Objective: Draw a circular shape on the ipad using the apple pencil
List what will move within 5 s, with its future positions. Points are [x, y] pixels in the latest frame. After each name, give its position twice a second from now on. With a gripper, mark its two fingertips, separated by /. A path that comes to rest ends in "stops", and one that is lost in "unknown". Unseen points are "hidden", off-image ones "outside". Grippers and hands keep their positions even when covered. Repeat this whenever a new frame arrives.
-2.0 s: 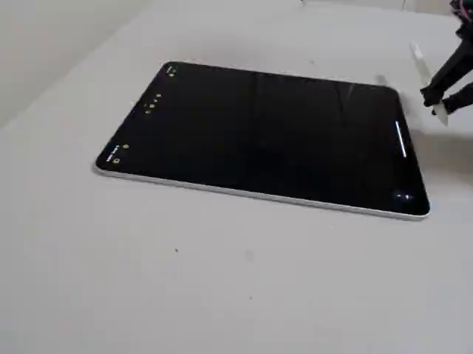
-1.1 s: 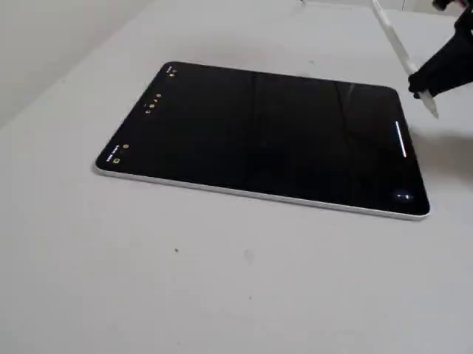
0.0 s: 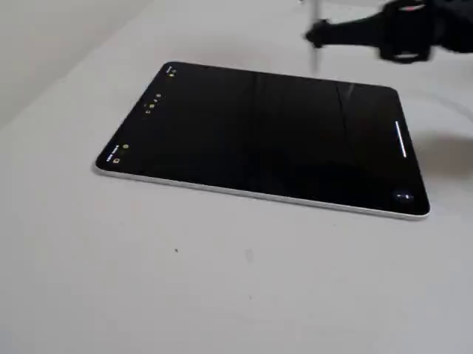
white Apple Pencil: [316, 13] [243, 33] [233, 40] [231, 49] [230, 55] [239, 59] [244, 58] [242, 53] [236, 49] [231, 49] [231, 49]
black robot gripper: [312, 36]/[317, 31] [242, 60]/[249, 55] [233, 71]/[240, 64] [233, 81]/[241, 73] [232, 88]/[241, 77] [241, 96]/[248, 80] [247, 95]/[253, 79] [245, 90]/[252, 75] [238, 85]/[247, 72] [234, 85]/[242, 72] [233, 86]/[242, 73]

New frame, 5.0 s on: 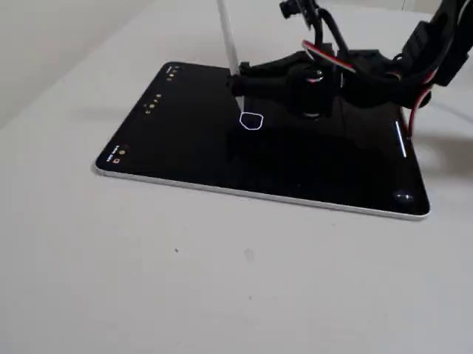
white Apple Pencil: [231, 49] [231, 49] [231, 49] [236, 41] [236, 2] [238, 22] [240, 55] [242, 15] hidden [401, 49] [406, 62]
black robot gripper: [233, 86]/[242, 73] [233, 86]/[242, 73] [233, 86]/[242, 73] [234, 69]/[244, 60] [233, 25]/[239, 21] [237, 46]/[244, 41] [242, 88]/[251, 77] [242, 38]/[247, 34] outside [402, 58]/[412, 74] [406, 74]/[416, 89]

